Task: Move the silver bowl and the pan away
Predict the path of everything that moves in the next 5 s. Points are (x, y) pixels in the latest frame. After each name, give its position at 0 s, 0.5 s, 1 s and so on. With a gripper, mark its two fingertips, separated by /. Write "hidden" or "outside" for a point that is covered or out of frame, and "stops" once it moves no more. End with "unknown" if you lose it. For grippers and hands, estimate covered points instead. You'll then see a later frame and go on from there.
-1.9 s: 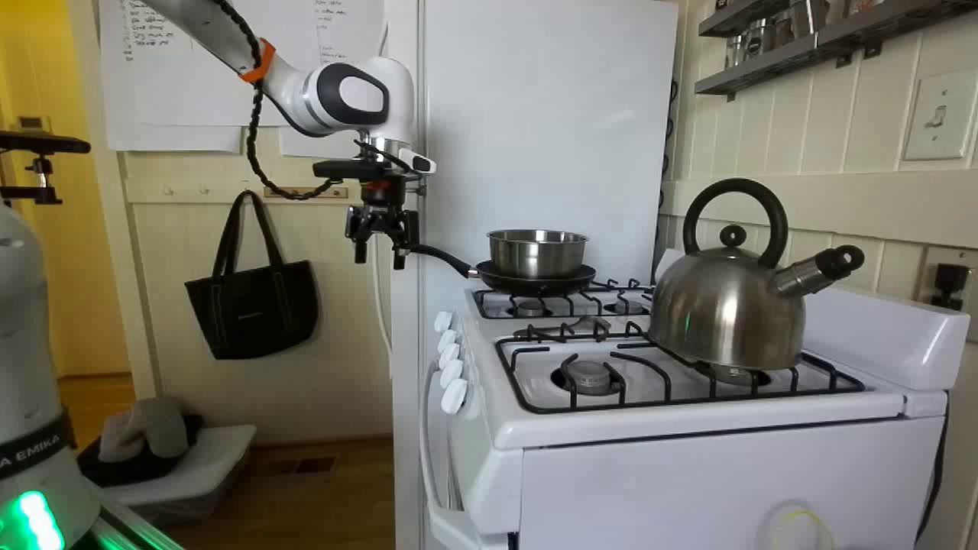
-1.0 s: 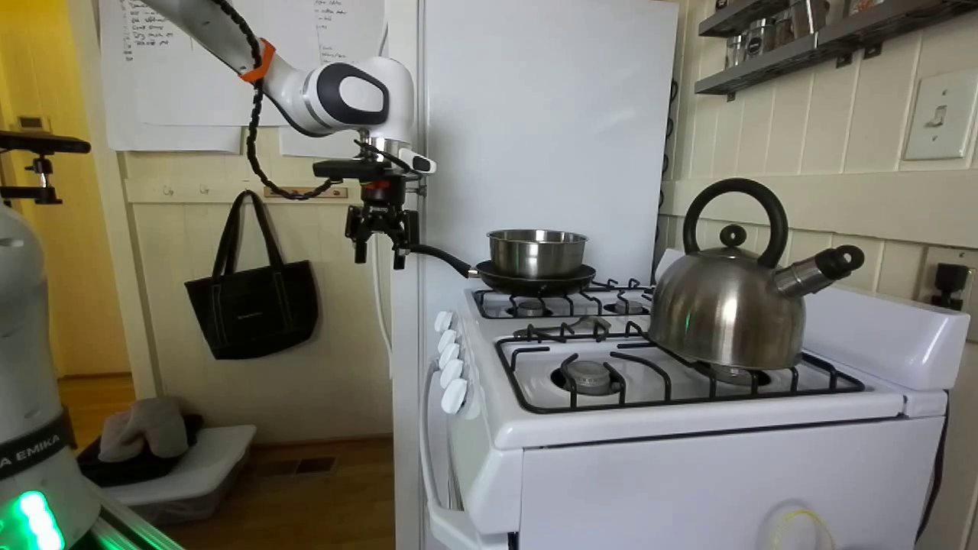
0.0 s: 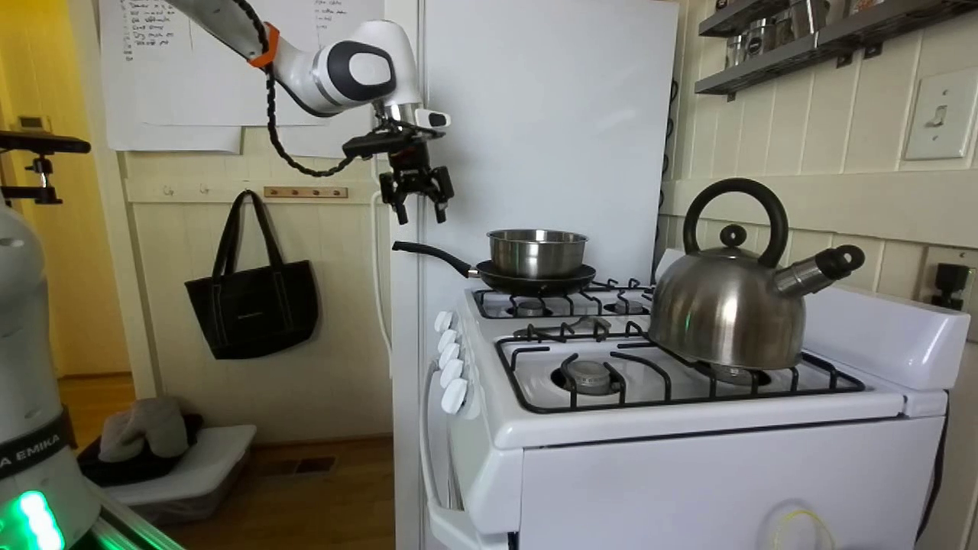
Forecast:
silver bowl: (538, 260) (538, 260) (538, 260) (538, 260) (538, 260) (539, 258) (545, 247) (554, 222) (569, 181) (571, 191) (572, 215)
gripper: (441, 224)/(405, 225) (491, 198)/(455, 212) (497, 206)/(461, 220) (498, 213)/(464, 226) (509, 231)/(476, 245) (504, 244)/(490, 249) (500, 246)/(497, 247) (516, 215)/(512, 217) (531, 179)/(528, 181) (530, 190)/(527, 192) (536, 207)/(533, 209)

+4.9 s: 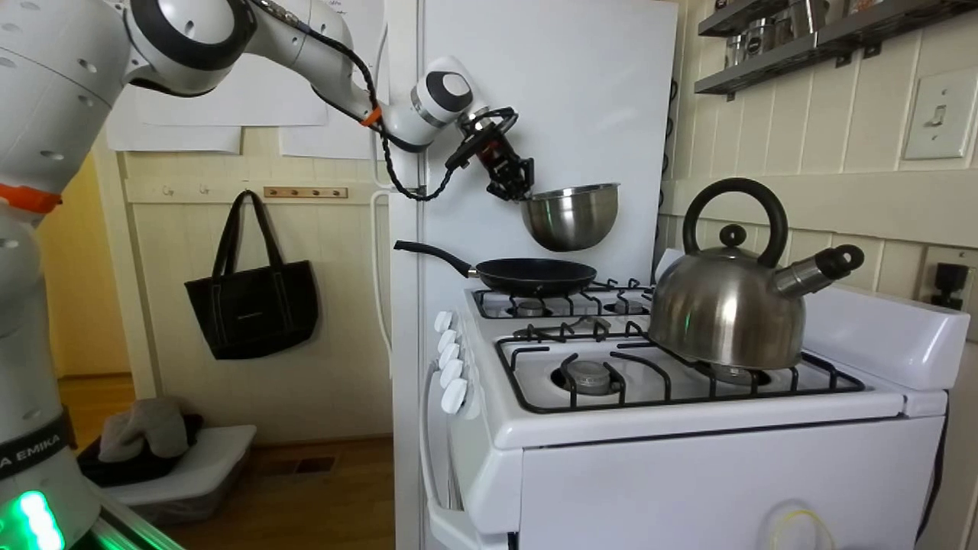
silver bowl: (570, 215) (585, 213) (594, 198) (591, 180) (556, 170) (545, 221) (535, 272) (545, 289) (557, 292) (565, 294) (573, 296)
gripper: (533, 208)/(529, 210) (553, 198)/(550, 200) (553, 202)/(550, 203) (568, 174)/(565, 177) (544, 179)/(542, 183) (550, 211)/(549, 214) (535, 260)/(534, 262) (551, 263)/(551, 264) (565, 258)/(566, 259) (572, 260)/(573, 261) (578, 269)/(578, 271)

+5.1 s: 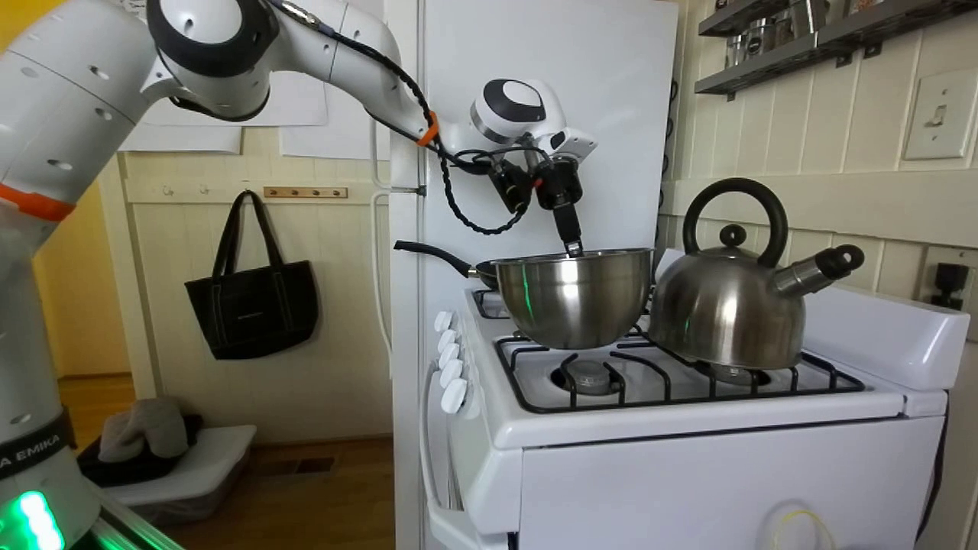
gripper: (580, 270)/(581, 272) (586, 271)/(586, 272) (586, 254)/(586, 263) (557, 226)/(561, 250) (557, 181)/(553, 213) (550, 153)/(534, 189) (523, 148)/(512, 186) (448, 147)/(443, 179) (427, 170)/(426, 194) (408, 180)/(414, 198) (394, 194)/(411, 203)

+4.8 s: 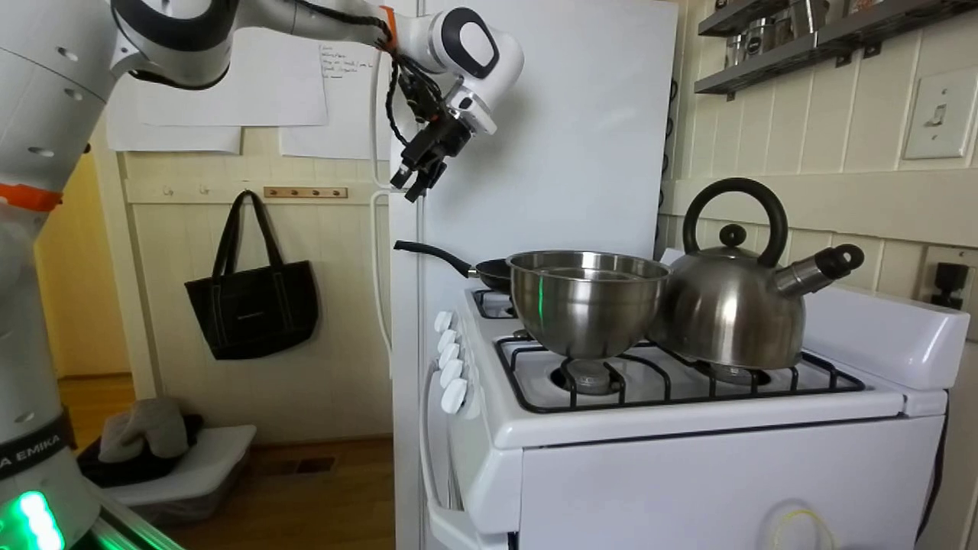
gripper: (396, 189)/(409, 201) (393, 203)/(413, 207) (416, 216)/(434, 213) (437, 238)/(455, 233) (442, 257)/(460, 253) (432, 266)/(449, 263) (434, 268)/(451, 265) (441, 269)/(452, 262) (445, 272)/(454, 263) (451, 271)/(460, 262) (459, 278)/(464, 268)

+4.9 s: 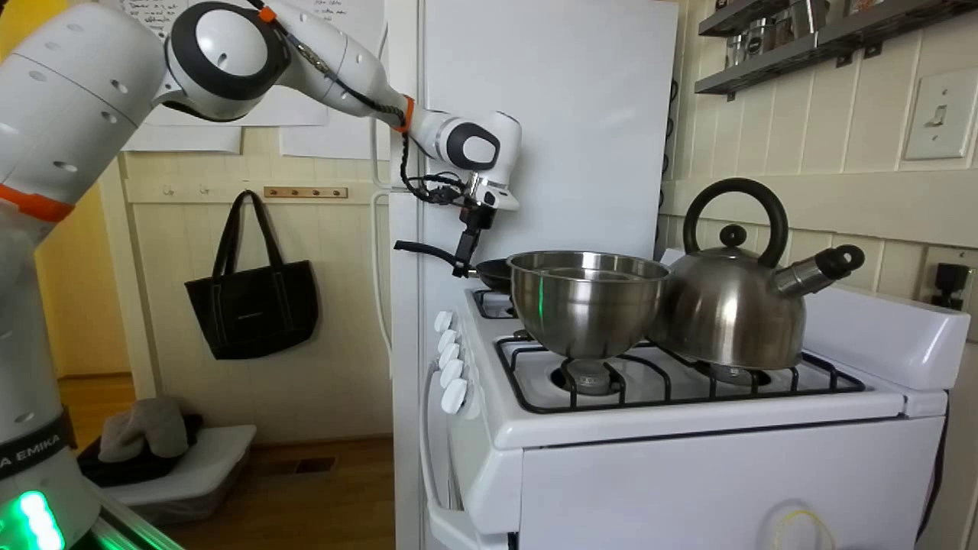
black frying pan: (516, 273) (518, 273) (520, 273) (524, 271) (540, 257) (557, 247) (580, 244) (590, 254) (589, 264) (591, 271) (598, 271)
gripper: (457, 277)/(463, 267) (465, 281)/(469, 271) (466, 281)/(468, 275) (472, 279)/(472, 273) (494, 254)/(494, 248) (517, 247)/(515, 241) (538, 247)/(533, 241) (554, 254)/(548, 250) (543, 266)/(538, 263) (546, 275)/(541, 270) (558, 273)/(554, 268)

